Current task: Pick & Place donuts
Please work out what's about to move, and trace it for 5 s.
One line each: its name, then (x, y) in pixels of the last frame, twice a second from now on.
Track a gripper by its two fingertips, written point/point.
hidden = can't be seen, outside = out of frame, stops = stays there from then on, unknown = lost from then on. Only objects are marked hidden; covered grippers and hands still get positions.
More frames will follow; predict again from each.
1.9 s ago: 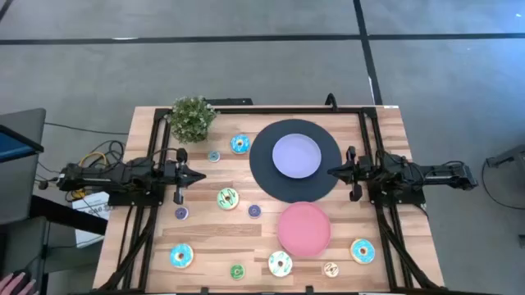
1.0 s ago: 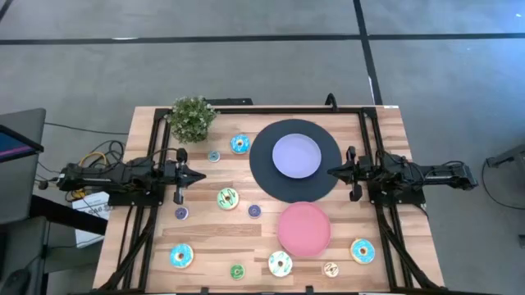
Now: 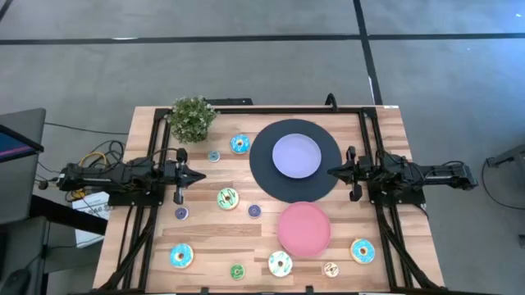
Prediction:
robot's left gripper: (207, 177)/(207, 177) (207, 177)/(207, 177) (205, 159)/(207, 171) (201, 149)/(206, 161) (200, 158)/(208, 170) (212, 169)/(219, 182) (221, 181)/(226, 196) (226, 184)/(230, 199) (225, 185)/(229, 199) (226, 188)/(229, 196) (229, 189)/(231, 196)

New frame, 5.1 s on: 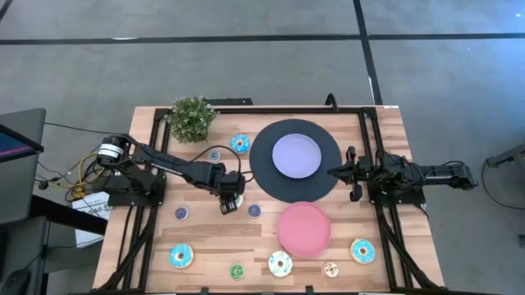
large green striped donut: (232, 198) (260, 176) (290, 152) (297, 151) (303, 150) stops
robot's left gripper: (231, 189)/(233, 196) (259, 164)/(262, 172) (288, 142)/(291, 149) (300, 145)/(302, 151) (303, 141)/(306, 148) (302, 141)/(305, 147) (301, 142)/(304, 148) (300, 140)/(304, 150) (292, 130)/(296, 141) (285, 134)/(289, 147) (265, 156)/(268, 169)

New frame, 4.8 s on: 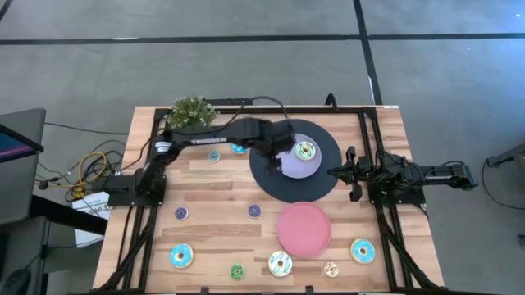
robot's left gripper: (274, 148)/(277, 161) (252, 163)/(255, 176) (224, 160)/(227, 173) (214, 162)/(216, 176) stops
robot's right gripper: (327, 172)/(327, 172) (327, 172)/(327, 172) (327, 172)/(327, 172) (330, 162)/(330, 161) (318, 162)/(320, 153) (315, 195)/(321, 187) (327, 256)/(337, 249) (321, 278)/(334, 270) (326, 275)/(341, 270) (325, 274)/(340, 268) (323, 272)/(337, 267)

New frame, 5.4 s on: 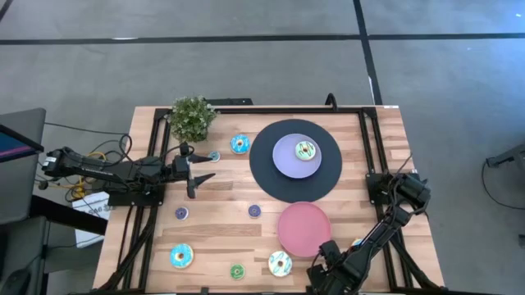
robot's right gripper: (323, 272)/(337, 267) (325, 272)/(335, 267) (321, 258)/(330, 252) (294, 223)/(302, 215) (297, 220)/(306, 210) (302, 220)/(311, 210) (325, 237)/(336, 229) (347, 263)/(359, 259) (353, 260)/(363, 256) (353, 258)/(361, 253) (353, 257)/(360, 253)

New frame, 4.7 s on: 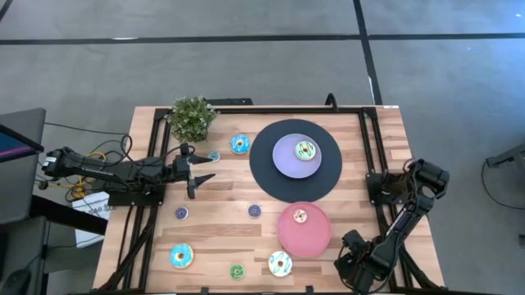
large blue sprinkled donut: hidden hidden (342, 234) (309, 185) (284, 152) hidden (285, 152) stops
robot's right gripper: (352, 259)/(360, 254) (354, 257)/(359, 253) (344, 249)/(348, 247) (297, 188)/(301, 186) (277, 161)/(280, 159) (280, 158)/(283, 156) (283, 153)/(287, 151) (282, 154)/(287, 150) (280, 155)/(289, 149) (285, 159)/(291, 151) (317, 206)/(322, 200)

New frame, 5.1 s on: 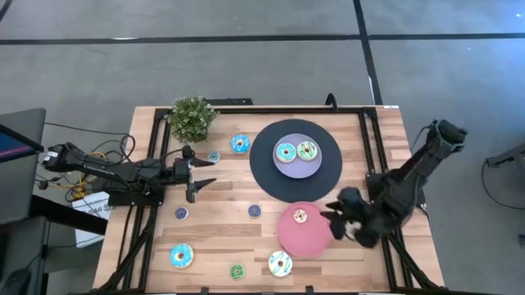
small purple donut: (254, 211) (254, 211) (254, 211) hidden hidden hidden hidden (284, 219) (290, 229) (286, 223) (287, 221)
robot's left gripper: (215, 164)/(217, 178) (236, 182)/(236, 197) (254, 202)/(251, 216) (257, 207)/(254, 220) (258, 204)/(256, 218) (257, 204)/(255, 220) (257, 207)/(256, 219) (279, 209)/(277, 221) (293, 222)/(291, 234) (288, 215)/(286, 228) (290, 206)/(289, 222)
robot's right gripper: (321, 212)/(325, 205) (320, 212)/(324, 206) (319, 223)/(321, 217) (313, 222)/(314, 215) (312, 223)/(313, 216) (312, 224)/(314, 217) stops

